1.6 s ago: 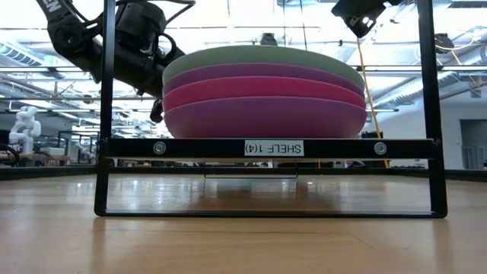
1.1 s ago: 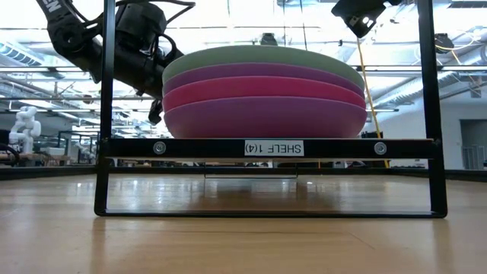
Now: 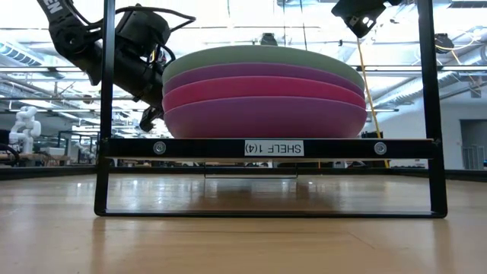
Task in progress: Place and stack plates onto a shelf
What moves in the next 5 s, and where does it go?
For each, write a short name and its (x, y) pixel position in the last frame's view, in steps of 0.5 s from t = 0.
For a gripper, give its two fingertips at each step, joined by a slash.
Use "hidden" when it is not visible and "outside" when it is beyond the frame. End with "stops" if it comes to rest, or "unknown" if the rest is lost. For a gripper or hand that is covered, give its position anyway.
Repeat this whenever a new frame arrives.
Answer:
robot's left gripper: (204, 121)/(208, 119) (208, 118)/(211, 116) (204, 68)/(204, 67) (157, 57)/(157, 57) (143, 74)/(143, 73) (135, 82)/(135, 82) (131, 93)/(131, 93) (120, 74)/(120, 74) (112, 77)/(112, 77) (111, 66)/(111, 66) (112, 61)/(112, 61)
robot's right gripper: (334, 13)/(334, 13) (334, 13)/(334, 13) (327, 6)/(327, 6) (329, 23)/(329, 23) (363, 74)/(363, 74) (386, 83)/(386, 83) (394, 80)/(394, 80) (399, 72)/(399, 72) (400, 67)/(400, 67) (403, 60)/(403, 60) (398, 48)/(398, 48)

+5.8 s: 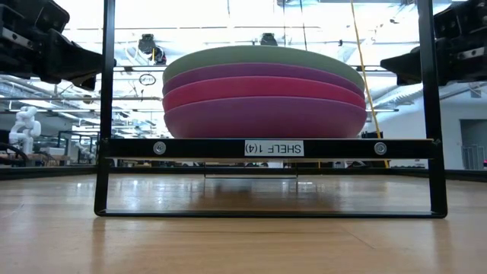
robot's left gripper: (113, 61)/(113, 61) (117, 64)/(116, 64) (108, 50)/(108, 50) (100, 48)/(100, 48) (102, 52)/(102, 52) (103, 57)/(102, 56) stops
robot's right gripper: (385, 68)/(385, 68) (384, 70)/(384, 70) (383, 62)/(383, 62) stops

